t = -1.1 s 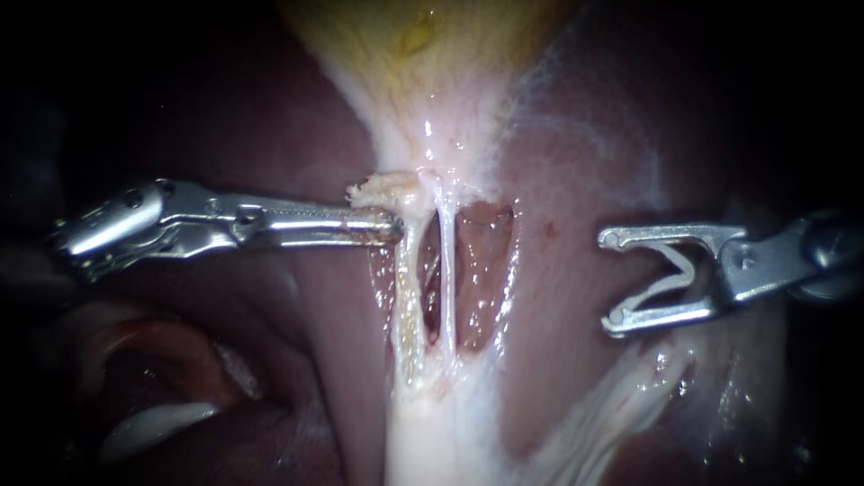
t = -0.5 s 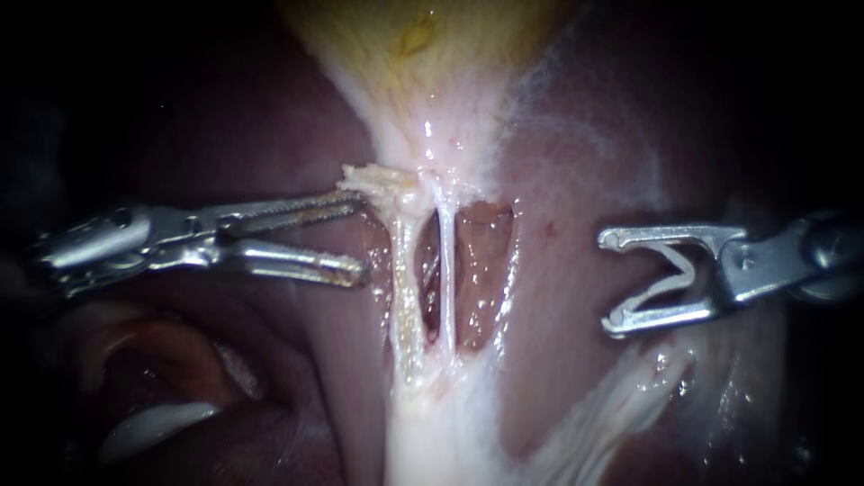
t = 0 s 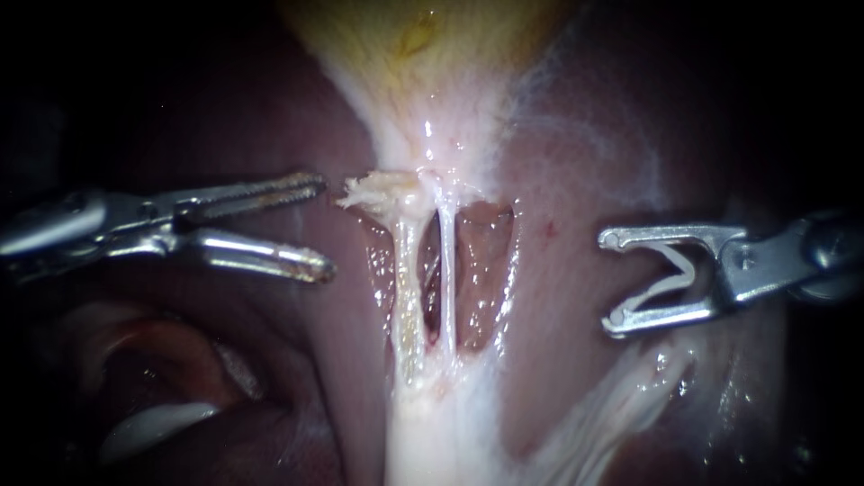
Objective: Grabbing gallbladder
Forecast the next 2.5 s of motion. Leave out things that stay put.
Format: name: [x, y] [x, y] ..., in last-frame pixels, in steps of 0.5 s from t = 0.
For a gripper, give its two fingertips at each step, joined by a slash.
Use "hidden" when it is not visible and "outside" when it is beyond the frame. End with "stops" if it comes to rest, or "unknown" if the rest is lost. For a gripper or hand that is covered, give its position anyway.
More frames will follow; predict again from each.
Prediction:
left gripper: [323, 184]/[332, 273] [366, 154]/[379, 236] [363, 168]/[372, 226] [361, 183]/[365, 215] [355, 192]/[355, 205] [336, 182]/[336, 194]

